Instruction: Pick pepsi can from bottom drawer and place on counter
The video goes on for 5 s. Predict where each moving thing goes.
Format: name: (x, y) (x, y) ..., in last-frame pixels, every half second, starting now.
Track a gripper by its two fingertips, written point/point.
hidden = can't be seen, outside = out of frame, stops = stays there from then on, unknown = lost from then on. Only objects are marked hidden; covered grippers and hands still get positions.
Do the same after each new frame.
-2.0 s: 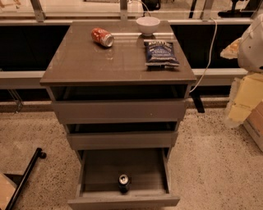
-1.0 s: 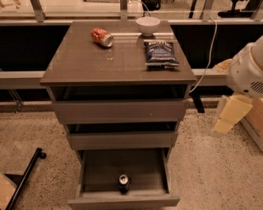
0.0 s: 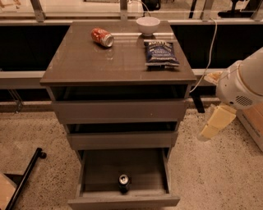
robot gripper with yellow fingers: (201, 139)/(204, 78) (196, 144)/(198, 85) (184, 157)/(185, 103) (173, 167)/(175, 116) (161, 174)/(165, 126) (152, 180)/(158, 134) (148, 183)/(154, 140) (143, 187)/(151, 147) (139, 192)/(148, 156) (137, 194)/(147, 162) (132, 194)/(142, 163)

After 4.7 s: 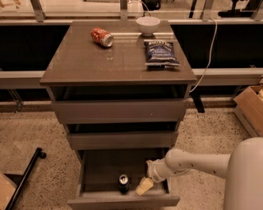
robot gripper with yellow fingers: (137, 194)/(147, 162) (129, 194)/(140, 163) (123, 193)/(135, 165) (118, 191)/(131, 165) (115, 189)/(127, 168) (115, 185)/(122, 170) (115, 182)/(121, 171) (116, 181)/(121, 171) (119, 181)/(124, 171) (117, 184)/(121, 174) (115, 186)/(120, 175)

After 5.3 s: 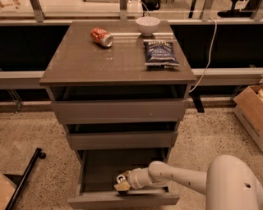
dark blue pepsi can: (122, 184) (123, 184) (122, 183) (119, 179) (118, 165) (120, 163) (127, 159) (131, 134) (129, 109) (122, 79) (110, 55)
robot gripper with yellow fingers: (115, 187)/(119, 175) (115, 188)/(120, 175) (114, 188)/(119, 174) (110, 186)/(116, 169) (109, 172)/(114, 154) (111, 171)/(116, 153) (118, 167)/(122, 148) (121, 143)/(125, 123) (120, 118)/(124, 98) (108, 88)/(114, 66) (95, 64)/(102, 38)

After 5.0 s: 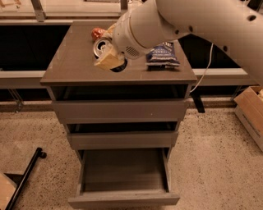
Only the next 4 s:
dark blue pepsi can: (110, 55) (119, 47) (128, 41) (133, 40) (131, 46) (128, 50) (127, 52) (125, 52) (124, 52)
robot gripper with yellow fingers: (95, 64)/(102, 38) (104, 54)/(111, 30) (113, 45)/(121, 25) (120, 41)/(127, 25) (120, 44)/(126, 32) (118, 47)/(124, 36) (116, 48)/(123, 37) (113, 53)/(124, 36) (110, 58)/(126, 34)

